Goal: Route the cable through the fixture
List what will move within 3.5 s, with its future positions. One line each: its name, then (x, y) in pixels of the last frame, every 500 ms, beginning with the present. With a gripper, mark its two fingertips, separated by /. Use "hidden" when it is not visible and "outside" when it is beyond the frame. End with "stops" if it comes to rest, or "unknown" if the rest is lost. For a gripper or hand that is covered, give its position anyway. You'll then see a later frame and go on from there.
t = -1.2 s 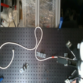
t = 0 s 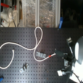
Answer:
robot's right gripper: (69, 59)/(69, 58) (68, 59)/(69, 58) (65, 59)/(66, 59) (64, 59)/(64, 58) (61, 59)/(62, 58) (61, 58)/(61, 58) (61, 58)/(61, 57) (60, 57)/(60, 56)

